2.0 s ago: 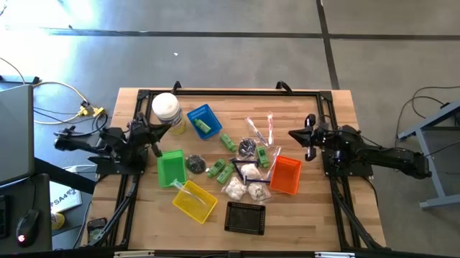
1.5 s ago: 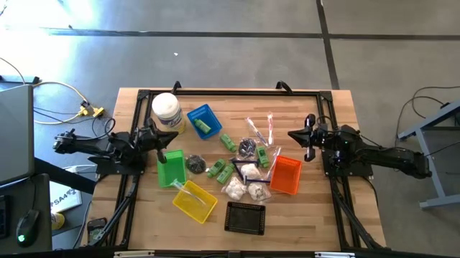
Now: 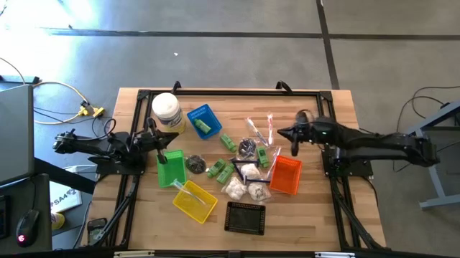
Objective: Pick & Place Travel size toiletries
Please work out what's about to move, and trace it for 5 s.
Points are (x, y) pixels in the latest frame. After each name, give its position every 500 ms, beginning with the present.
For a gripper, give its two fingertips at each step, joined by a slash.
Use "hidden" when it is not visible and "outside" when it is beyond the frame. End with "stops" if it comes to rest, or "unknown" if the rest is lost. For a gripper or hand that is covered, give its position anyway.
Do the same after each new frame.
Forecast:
clear bag of dark hair ties: (247, 148) (247, 148) (247, 148) (247, 148) (247, 148) (246, 148) (245, 147) (244, 146) (244, 147) (241, 173) (245, 203)
robot's right gripper: (276, 131)/(276, 131) (257, 134)/(258, 129) (241, 146)/(241, 136) (251, 156)/(250, 146) (250, 161)/(248, 150) (249, 159)/(248, 148) (248, 152)/(248, 148) (248, 149)/(248, 148) (251, 144)/(251, 144) (250, 169)/(250, 169) (261, 202)/(261, 202)

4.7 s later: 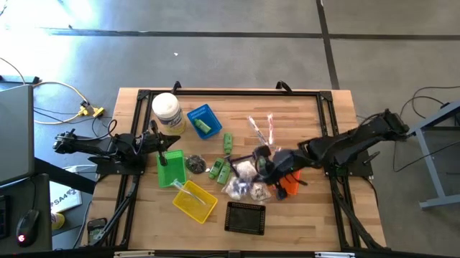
clear bag of dark hair ties: (240, 186) (249, 214) (249, 225) stops
robot's right gripper: (253, 183)/(253, 183) (262, 211)/(262, 211) (258, 227)/(258, 227) (257, 221)/(257, 221) (258, 220)/(257, 217) (260, 191)/(258, 186) (293, 145)/(293, 145) (299, 141)/(299, 141) (293, 137)/(293, 137) stops

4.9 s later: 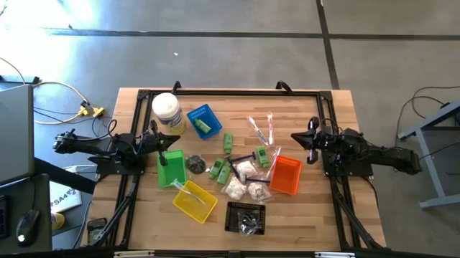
robot's left gripper: (180, 137)/(180, 137) (180, 136)/(180, 136) (179, 134)/(179, 134) (186, 126)/(186, 126) (233, 148)/(233, 152) (248, 145)/(249, 155) (249, 153)/(250, 161) (250, 154)/(251, 162) (249, 154)/(250, 162) (250, 156)/(250, 157) (251, 155)/(251, 156)

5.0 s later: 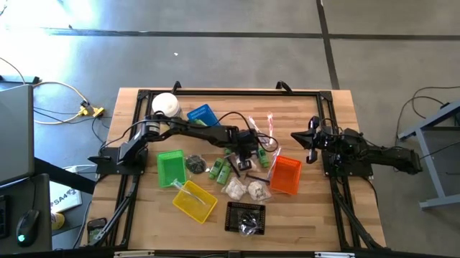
dark blue razor: (242, 157) (241, 155) (240, 149) (222, 142) (204, 136) (189, 136) (180, 145) (181, 153) (181, 157) (178, 161) (178, 163)
robot's left gripper: (251, 155)/(251, 156) (252, 155)/(252, 157) (250, 149)/(250, 150) (231, 133)/(231, 135) (196, 125)/(196, 127) (191, 136)/(192, 137) (180, 145)/(180, 146) (180, 154)/(180, 155) (180, 159)/(180, 160) stops

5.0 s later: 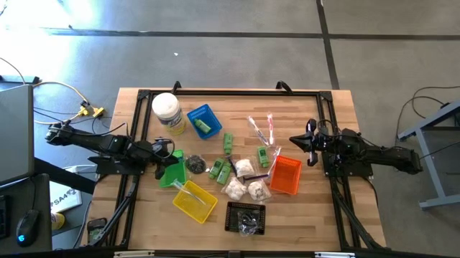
robot's left gripper: (178, 160)/(178, 161) (177, 158)/(178, 162) (180, 147)/(180, 153) (179, 160)/(179, 167) (177, 160)/(178, 171) (177, 160)/(178, 170) (177, 161)/(179, 171) (178, 161)/(180, 169) (179, 164)/(179, 165) (180, 162)/(180, 162) (170, 167)/(170, 167)

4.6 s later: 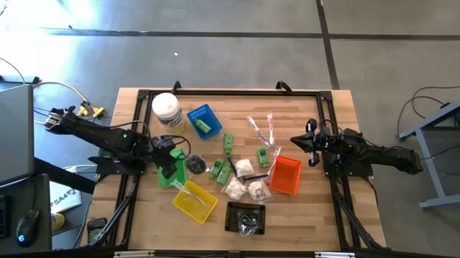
dark blue razor: (172, 154) (171, 163) (171, 168) stops
robot's left gripper: (176, 160)/(176, 161) (170, 168)/(171, 168) (171, 167)/(171, 168) (171, 164)/(172, 165) (170, 167)/(171, 168) (169, 166)/(170, 168) (191, 152)/(192, 155) (200, 144)/(200, 145) (199, 145)/(199, 145) (197, 147)/(197, 147) (195, 148)/(195, 148)

